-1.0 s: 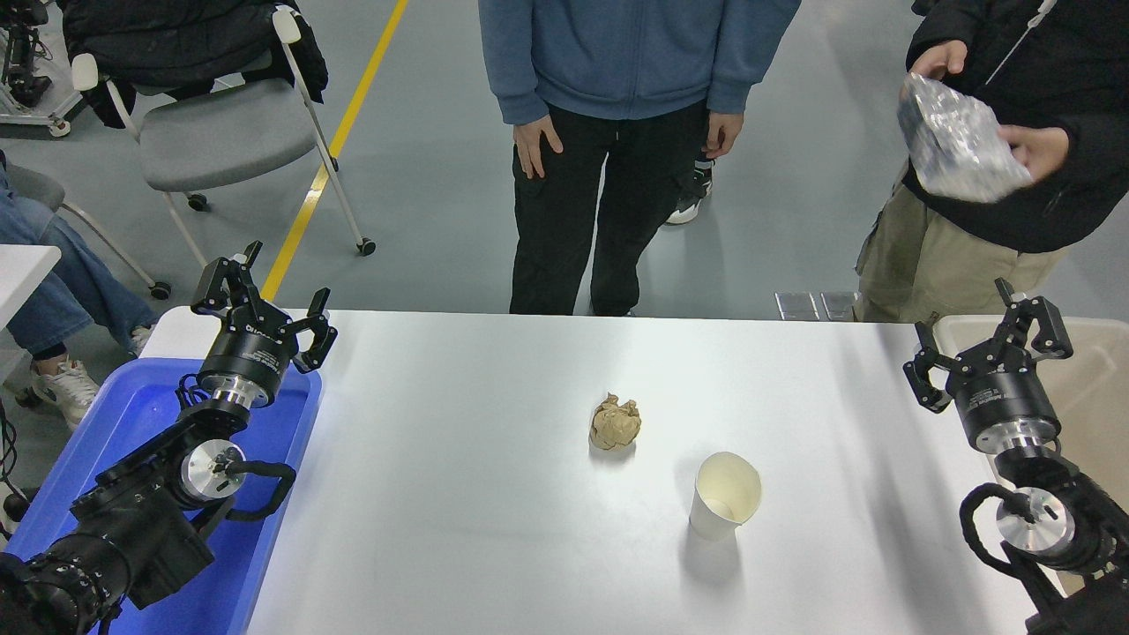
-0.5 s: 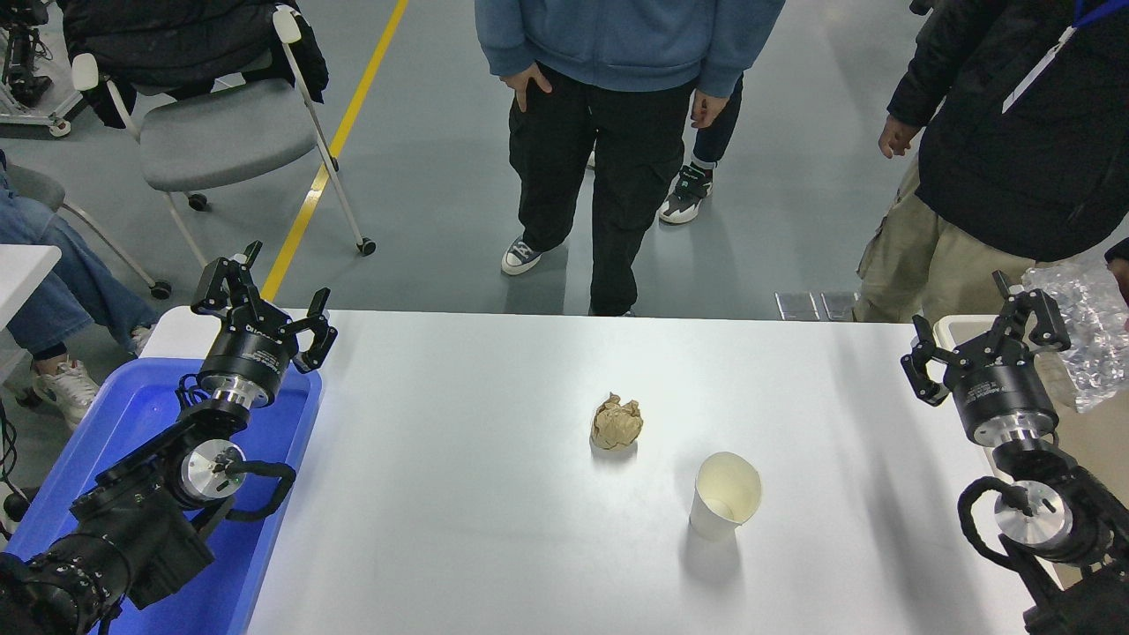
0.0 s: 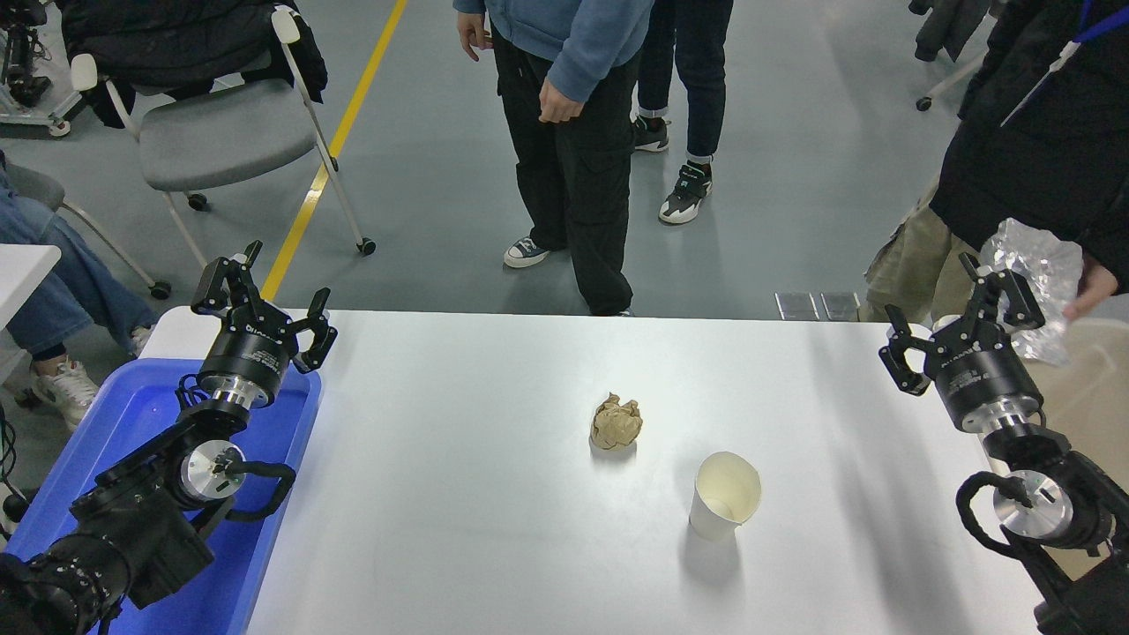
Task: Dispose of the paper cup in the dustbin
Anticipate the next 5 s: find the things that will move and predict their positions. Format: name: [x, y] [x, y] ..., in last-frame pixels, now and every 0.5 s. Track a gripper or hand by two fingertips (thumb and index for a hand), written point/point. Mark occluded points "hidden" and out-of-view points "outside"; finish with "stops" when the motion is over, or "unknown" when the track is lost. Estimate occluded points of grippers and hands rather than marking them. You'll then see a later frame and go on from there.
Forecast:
white paper cup: [723, 494] [723, 494] [723, 494] [723, 494] [723, 494] [723, 494] [723, 494] [724, 493] [731, 477] [756, 402] [777, 339]
silver foil bag: [1030, 286] [929, 232] [902, 185] [886, 149] [890, 110] [903, 47] [948, 17] [961, 7] [962, 11] [944, 31] [946, 22]
right gripper: [891, 309]/[965, 256] [856, 310]/[902, 242] [837, 341]/[835, 281] [811, 388]/[778, 350] [759, 435]/[755, 426] [735, 481]/[726, 472] [725, 487]/[717, 475] [730, 484]/[722, 475] [750, 466]/[743, 458] [774, 390]/[767, 381] [797, 325]/[790, 316]
right hand of person in black jacket: [1076, 286]/[1064, 314] [961, 242]/[963, 258] [934, 172]/[939, 191] [919, 127]/[925, 146] [928, 97]/[923, 120] [954, 29]/[908, 70] [990, 28]/[902, 38] [1013, 4]/[929, 12] [1009, 3]/[932, 5] [977, 1]/[924, 4] [976, 0]/[937, 2]
left hand of person in blue top: [483, 46]/[475, 60] [485, 25]/[480, 32] outside [427, 15]/[396, 20] [446, 23]/[425, 32] [417, 13]/[397, 18] [437, 49]/[425, 62] outside [435, 24]/[431, 36] [443, 10]/[425, 23] [453, 19]/[441, 33]
right hand of person in blue top: [540, 111]/[549, 122] [500, 73]/[509, 82] [631, 76]/[641, 85] [547, 89]/[565, 119] [629, 96]/[648, 116] [613, 95]/[630, 118] [546, 65]/[558, 97] [714, 63]/[729, 76] outside [647, 72]/[654, 85] [599, 59]/[605, 78]

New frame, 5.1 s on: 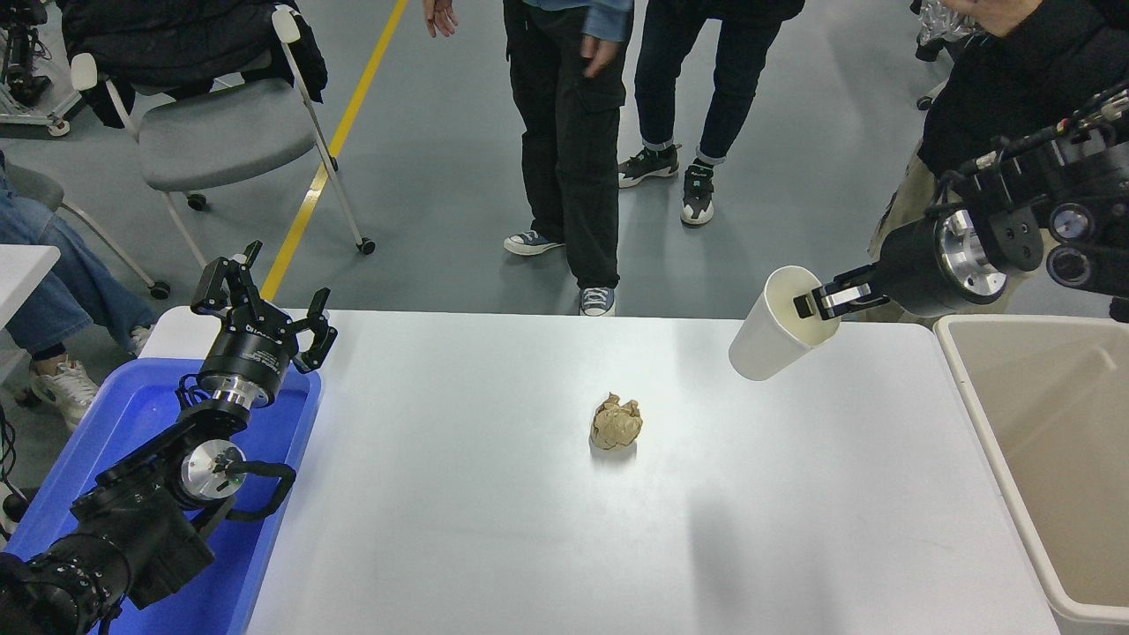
white paper cup: [781, 325] [890, 288] [1057, 289] [1115, 336] [1123, 391] [1120, 428] [1120, 448] hidden hidden hidden hidden
silver foil bag: [947, 18] [944, 21] [933, 33] [931, 39] [924, 46] [929, 58] [953, 77] [926, 100] [888, 127] [900, 155] [877, 191]
right gripper: [803, 310]/[796, 302] [914, 279]/[909, 270] [1088, 291]/[1085, 284] outside outside outside outside outside outside [1078, 383]/[1108, 314] [962, 305]/[1020, 242]
left hand of person in black jacket: outside outside outside outside outside [938, 37]/[896, 30] [948, 50]/[918, 45] [938, 53]/[916, 60] [914, 79]/[921, 87] [928, 106]/[902, 109] [911, 149]/[889, 144]
right hand of person in black jacket: [977, 0]/[942, 2] [970, 0]/[932, 9] [962, 0]/[919, 2] [965, 0]/[924, 7] [967, 18]/[929, 36] [977, 53]/[937, 87] [1003, 74]/[966, 109] [973, 99]/[959, 125] [952, 113]/[942, 138] [968, 141]/[951, 164] outside
left hand of person in blue top: [455, 23]/[446, 37] outside outside outside [386, 18]/[400, 37] outside outside outside outside outside outside
right hand of person in blue top: [584, 55]/[589, 76] [664, 58]/[671, 74] [475, 15]/[496, 17] [601, 76]/[601, 88] [482, 106]/[468, 122] outside outside outside outside outside outside

